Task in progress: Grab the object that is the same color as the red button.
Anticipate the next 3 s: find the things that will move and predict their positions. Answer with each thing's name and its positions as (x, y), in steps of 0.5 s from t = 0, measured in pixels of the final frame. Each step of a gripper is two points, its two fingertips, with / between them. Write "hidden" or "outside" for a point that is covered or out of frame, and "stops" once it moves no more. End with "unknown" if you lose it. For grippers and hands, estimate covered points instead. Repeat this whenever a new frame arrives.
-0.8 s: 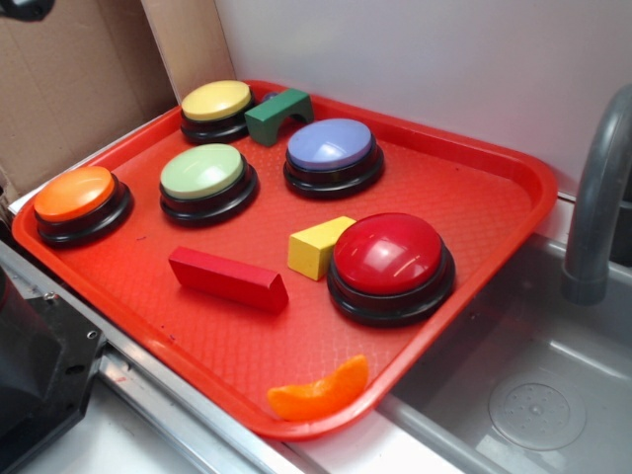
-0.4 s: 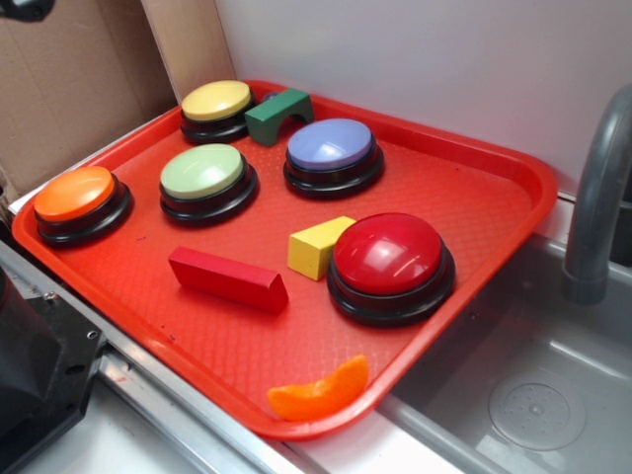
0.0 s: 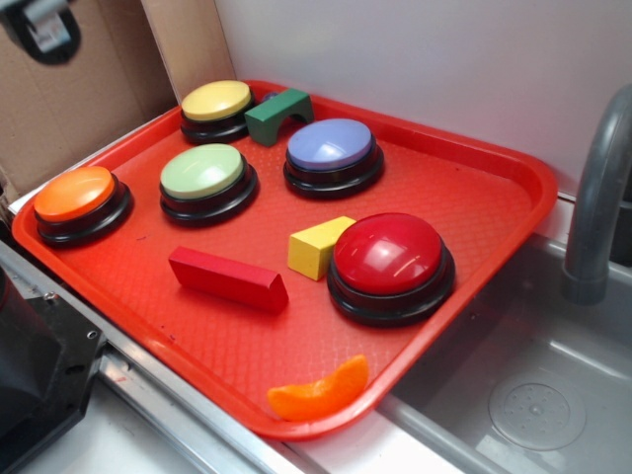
red rectangular block: (228, 280) (228, 280) (228, 280) (228, 280) (227, 275) (208, 221) (175, 137)
robot's right gripper: (26, 9)/(59, 35) (160, 84)/(154, 142) (239, 180)/(206, 240) (257, 243)/(222, 300) (245, 260)/(224, 297) (225, 224)/(215, 255) (173, 138)/(186, 161)

